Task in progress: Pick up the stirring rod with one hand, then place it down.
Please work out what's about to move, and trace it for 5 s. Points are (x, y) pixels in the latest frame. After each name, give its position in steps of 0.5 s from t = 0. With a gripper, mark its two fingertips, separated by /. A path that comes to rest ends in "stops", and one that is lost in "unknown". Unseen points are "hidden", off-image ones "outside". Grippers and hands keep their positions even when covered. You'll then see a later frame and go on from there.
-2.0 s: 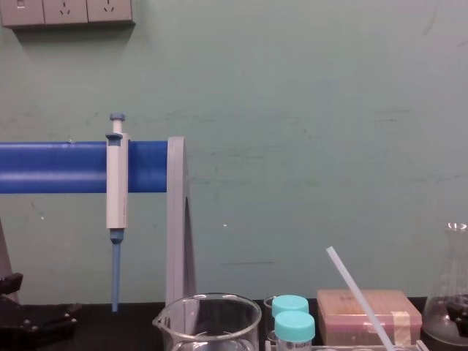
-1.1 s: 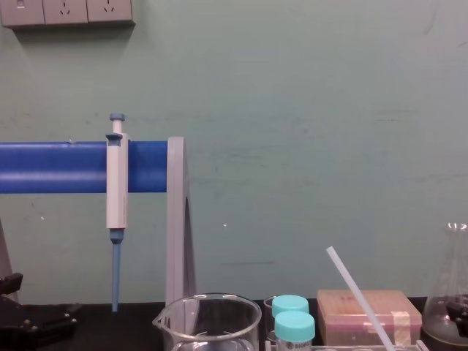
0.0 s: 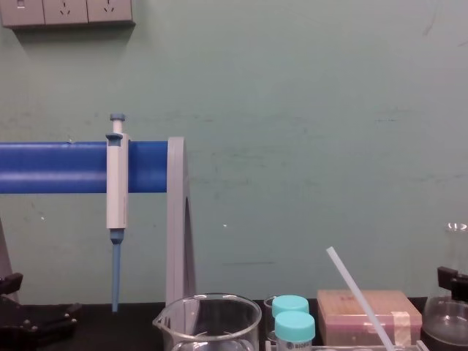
white translucent stirring rod: (386, 342) (386, 342) (386, 342) (386, 342) (386, 342) (386, 342) (387, 341) (386, 328) (390, 289) (403, 237) (417, 185)
right black gripper: (442, 277)/(467, 252) (411, 295)/(456, 270) (361, 315)/(401, 282) (337, 318)/(378, 286) (335, 319)/(373, 289) (343, 311)/(366, 292) (353, 305)/(363, 296) (357, 291)/(366, 284) (366, 250)/(375, 245) (383, 197)/(393, 192) (400, 144)/(410, 140)

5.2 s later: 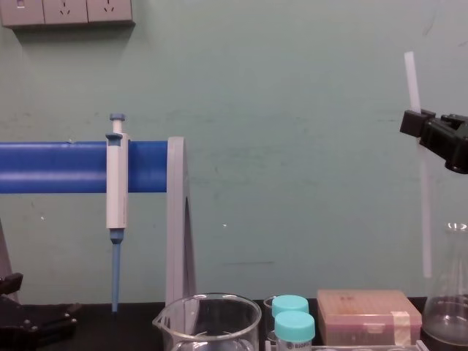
white translucent stirring rod: (422, 165) (422, 167) (420, 168) (419, 168) (420, 169) (418, 171) (419, 172) (419, 174) (419, 176) (417, 179) (416, 191)
right black gripper: (407, 123)/(418, 119) (407, 125)/(418, 121) (404, 126)/(415, 122) (404, 126)/(415, 122) (404, 127)/(415, 123) (403, 128)/(414, 124) (403, 129)/(414, 125) (402, 131)/(413, 127) (401, 134)/(412, 129) (399, 137)/(410, 132) (398, 149)/(409, 145)

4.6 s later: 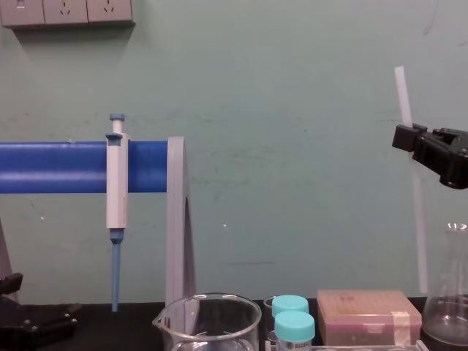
white translucent stirring rod: (416, 180) (415, 193) (415, 207) (414, 220) (409, 252) (405, 285) (404, 318) (406, 333) (398, 334) (389, 339) (387, 341)
right black gripper: (399, 137)/(409, 133) (398, 152)/(409, 147) (397, 166)/(408, 162) (396, 181)/(407, 176) (391, 211)/(402, 206) (386, 242)/(396, 237) (384, 275)/(394, 269) (384, 290)/(394, 285) (377, 293)/(391, 282) (369, 297)/(395, 277) (382, 263)/(419, 241)

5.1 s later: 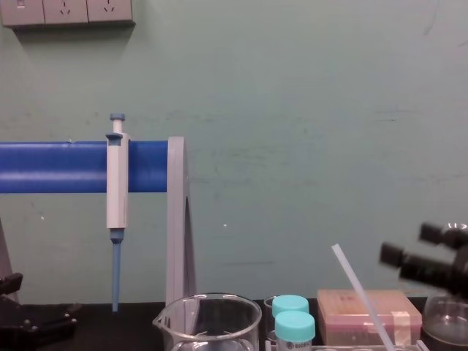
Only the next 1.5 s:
right black gripper: (385, 254)/(425, 233) (467, 292)/(467, 268) stops

